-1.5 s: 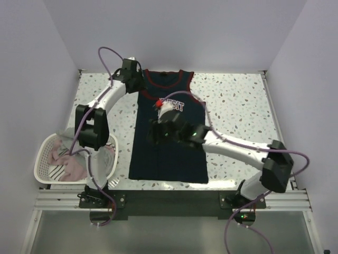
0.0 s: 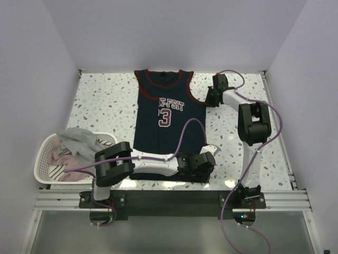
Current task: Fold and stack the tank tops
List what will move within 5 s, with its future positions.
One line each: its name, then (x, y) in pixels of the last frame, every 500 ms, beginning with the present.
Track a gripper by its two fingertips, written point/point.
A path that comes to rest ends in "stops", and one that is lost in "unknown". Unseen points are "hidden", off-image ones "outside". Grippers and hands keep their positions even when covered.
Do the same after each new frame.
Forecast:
robot's left gripper: (204, 176)/(209, 178) (207, 176)/(212, 179) (210, 179)/(210, 179) (209, 181)/(209, 181) (196, 178)/(196, 178) (178, 177)/(178, 177) (167, 178)/(167, 178) (165, 178)/(165, 178) (161, 178)/(165, 179) (155, 156)/(163, 155) (134, 157)/(145, 154)
robot's right gripper: (205, 105)/(206, 105) (205, 105)/(206, 105) (207, 106)/(207, 106) (217, 108)/(217, 108) (213, 105)/(213, 105) (191, 98)/(191, 98) (180, 98)/(180, 98) (177, 100)/(177, 100) (172, 99)/(176, 99) (174, 100)/(183, 101) (182, 158)/(191, 157)

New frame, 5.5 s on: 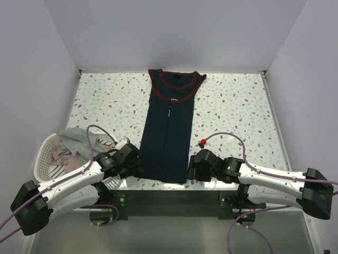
navy tank top with red trim: (169, 126) (169, 126) (169, 126) (170, 126) (172, 129) (173, 122) (174, 115) (173, 110) (173, 110) (173, 112) (172, 130)
robot's left gripper: (132, 174)/(142, 170) (134, 176)/(141, 173) (132, 176)/(137, 174) (136, 175)/(136, 175) (143, 184)/(143, 184) (148, 148)/(148, 148) (154, 119)/(154, 119) (155, 105)/(158, 103) (148, 100)/(155, 97) (161, 129)/(165, 128) (158, 156)/(162, 154)
robot's right gripper: (185, 177)/(194, 178) (181, 180)/(189, 182) (178, 182)/(184, 184) (187, 182)/(187, 182) (190, 192)/(191, 192) (188, 160)/(188, 160) (188, 128)/(188, 128) (189, 110)/(192, 110) (186, 109)/(196, 110) (185, 134)/(193, 134) (183, 156)/(192, 156)

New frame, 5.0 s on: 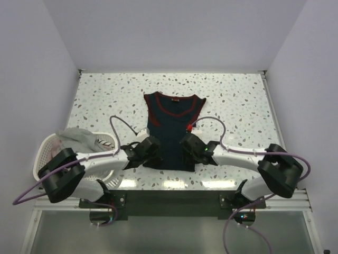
navy tank top with red trim: (172, 132) (172, 142) (172, 142) (172, 142) (172, 142) (172, 142) (172, 141) stops
robot's left gripper: (158, 159)/(162, 157) (157, 137)/(164, 134) (190, 111)/(193, 110) (195, 109)/(197, 109) (195, 109)/(198, 109) (195, 109)/(198, 109) (191, 105)/(195, 104) (172, 100)/(176, 99) (168, 107)/(172, 105) (162, 103)/(167, 101) (135, 103)/(140, 99)
robot's right gripper: (184, 160)/(192, 159) (193, 135)/(203, 138) (207, 109)/(215, 113) (207, 108)/(209, 109) (206, 107)/(206, 107) (199, 100)/(199, 100) (199, 99)/(199, 99) (194, 96)/(194, 96) (187, 97)/(187, 97) (183, 100)/(189, 101) (179, 94)/(187, 95)

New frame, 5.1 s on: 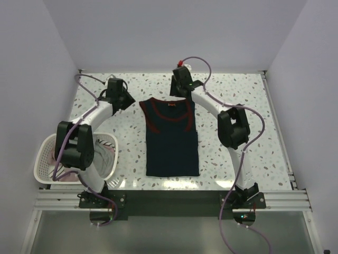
robot's left gripper: (131, 103)/(134, 101) (124, 101)/(126, 99) (123, 102)/(125, 99) (124, 106)/(126, 103) (125, 105)/(127, 103) (128, 108)/(130, 105) (137, 110)/(139, 108) (145, 107)/(148, 105) (148, 108)/(151, 106) (151, 109)/(154, 107) (158, 111)/(160, 110)
robot's right gripper: (172, 93)/(179, 93) (140, 104)/(145, 103) (141, 102)/(144, 100) (140, 101)/(143, 100) (142, 103)/(143, 102) (146, 104)/(146, 104) (152, 99)/(152, 99) (159, 99)/(159, 99) (162, 99)/(162, 99) (165, 98)/(165, 98) (168, 96)/(168, 96)

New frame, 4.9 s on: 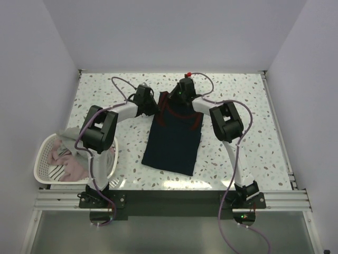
robot's left gripper: (157, 112)/(160, 110) (158, 111)/(160, 110) (158, 111)/(160, 110) (157, 111)/(160, 110) (155, 107)/(161, 104) (140, 131)/(149, 127) (134, 150)/(143, 145) (137, 158)/(145, 154) (139, 162)/(146, 159) (139, 162)/(145, 159) (142, 160)/(145, 159)
robot's right gripper: (168, 96)/(168, 96) (170, 94)/(172, 95) (161, 83)/(161, 83) (161, 96)/(161, 96) (162, 92)/(162, 92) (161, 88)/(163, 90) (174, 88)/(178, 90) (195, 155)/(200, 157) (191, 166)/(196, 168) (190, 171)/(195, 173) (189, 172)/(195, 174)

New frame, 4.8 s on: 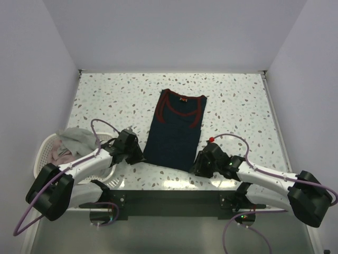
navy tank top with red trim: (175, 131) (176, 131) (176, 131) (173, 135) (172, 139) (174, 133) (181, 125) (186, 118) (184, 116) (186, 116) (189, 116)
robot's left gripper: (141, 161)/(145, 159) (145, 160)/(146, 159) (146, 160)/(146, 159) (142, 163)/(142, 163) (136, 162)/(136, 161) (151, 128)/(151, 128) (172, 100)/(173, 100) (186, 92)/(187, 91) (176, 81)/(183, 78) (179, 106)/(180, 105) (178, 119)/(180, 118)
robot's right gripper: (189, 172)/(195, 174) (189, 169)/(195, 171) (190, 170)/(193, 171) (190, 172)/(190, 172) (179, 175)/(179, 175) (187, 147)/(187, 147) (204, 126)/(204, 126) (215, 117)/(215, 117) (213, 104)/(222, 109) (196, 103)/(204, 105) (205, 107)/(212, 109)

